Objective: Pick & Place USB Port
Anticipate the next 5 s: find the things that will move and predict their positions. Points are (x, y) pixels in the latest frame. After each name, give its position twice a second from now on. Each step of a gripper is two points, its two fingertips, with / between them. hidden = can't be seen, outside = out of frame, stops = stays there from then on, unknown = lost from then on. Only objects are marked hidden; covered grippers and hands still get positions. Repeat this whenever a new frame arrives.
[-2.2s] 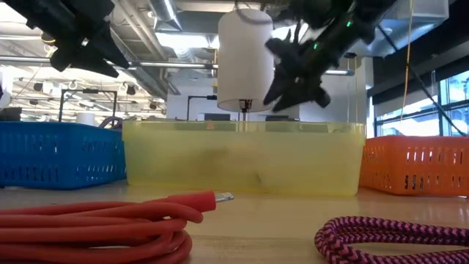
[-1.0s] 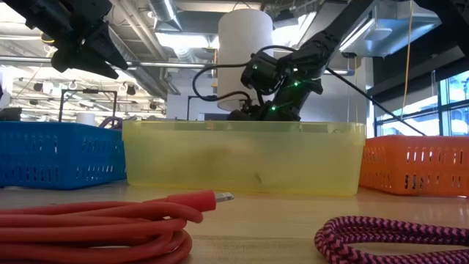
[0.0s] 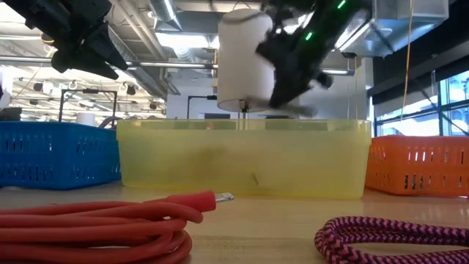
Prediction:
grey braided USB cable: (279, 107) (328, 111) (376, 114) (405, 117) hidden hidden hidden hidden hidden hidden hidden
orange plastic basket: (414, 166) (414, 166) (414, 166) (413, 162) (412, 153) (415, 164) stops
robot's left gripper: (119, 78)/(127, 69) (118, 78)/(126, 71) (118, 77)/(126, 71) (119, 77)/(126, 71) (119, 77)/(126, 71) (119, 77)/(126, 71) (119, 77)/(126, 71) (118, 78)/(125, 72) (80, 91)/(67, 74) outside (6, 36)/outside
robot's right gripper: (272, 108)/(274, 108) (345, 68)/(347, 69) (376, 97)/(379, 99) (379, 120)/(383, 121) (377, 163)/(380, 163) (370, 163)/(389, 168) (356, 85)/(378, 89) outside outside outside outside

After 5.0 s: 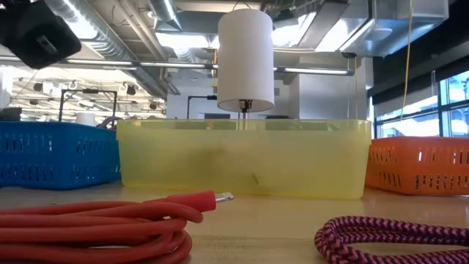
red coiled USB cable: (99, 232) (99, 232) (99, 232) (86, 220) hidden (117, 16) (110, 60) (104, 92) hidden (106, 132) (106, 132)
blue plastic basket: (63, 155) (63, 155) (63, 155) (63, 155) (63, 155) (63, 155) (63, 155) (65, 151) (69, 141) (67, 146) (66, 147)
robot's left gripper: (6, 36)/outside outside (5, 177)/outside outside outside outside (118, 89)/(119, 87) (121, 100)/(123, 98) (112, 136)/(113, 134) (112, 118)/(123, 104) (118, 67)/(126, 48)
robot's right gripper: outside outside outside outside (342, 6)/(346, 12) (341, 19)/(346, 24) (341, 18)/(345, 24) (341, 16)/(345, 22) (347, 12)/(350, 19) stops

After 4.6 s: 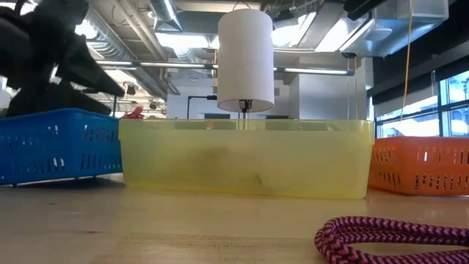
white coiled cable: hidden hidden hidden hidden hidden hidden hidden hidden (407, 53) (332, 48) (300, 65)
robot's left gripper: (113, 111)/(124, 95) (119, 56)/(125, 36) outside outside outside outside outside outside outside stops
robot's right gripper: (346, 11)/(350, 18) (346, 11)/(350, 18) (342, 13)/(346, 20) (372, 18)/(376, 30) outside outside outside outside outside (293, 12)/(294, 12) (261, 30)/(262, 30)

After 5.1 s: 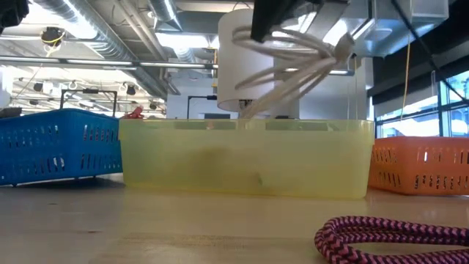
white coiled cable: (293, 69) (282, 131) (282, 158) (281, 157) (277, 149) stops
robot's right gripper: (257, 40)/(258, 40) (259, 109)/(260, 109) (249, 158)/(250, 158) (241, 150)/(251, 148) (255, 68)/(265, 75) outside outside outside outside outside outside

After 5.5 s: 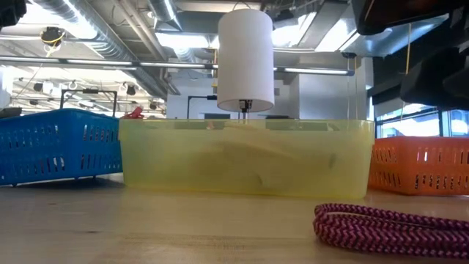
pink and black braided cable: (392, 230) (393, 134) (394, 60) (391, 80) (387, 114) hidden hidden hidden hidden hidden hidden
robot's right gripper: outside (425, 24)/(425, 25) (388, 68)/(389, 68) (377, 83)/(378, 84) (372, 116)/(373, 117) (380, 150)/(381, 151) (384, 161)/(392, 163) (372, 129)/(385, 133) (384, 67)/(393, 67) (386, 99)/(384, 93) (376, 129)/(372, 127)

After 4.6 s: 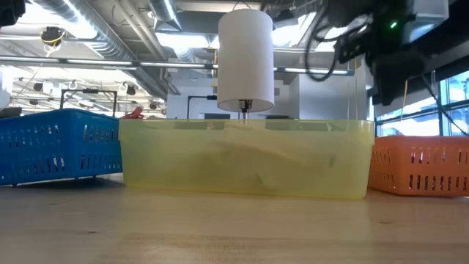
small reddish cable: hidden hidden hidden hidden hidden hidden (339, 109) (303, 12) hidden hidden hidden
robot's left gripper: outside outside outside outside outside outside outside (115, 22)/(110, 10) outside outside outside
robot's right gripper: (384, 106)/(382, 100) (377, 132)/(373, 130) (385, 154)/(380, 153) (393, 176)/(388, 174) (390, 175)/(390, 175) (374, 158)/(374, 158) (355, 107)/(355, 107) (297, 6)/(297, 7) outside outside outside

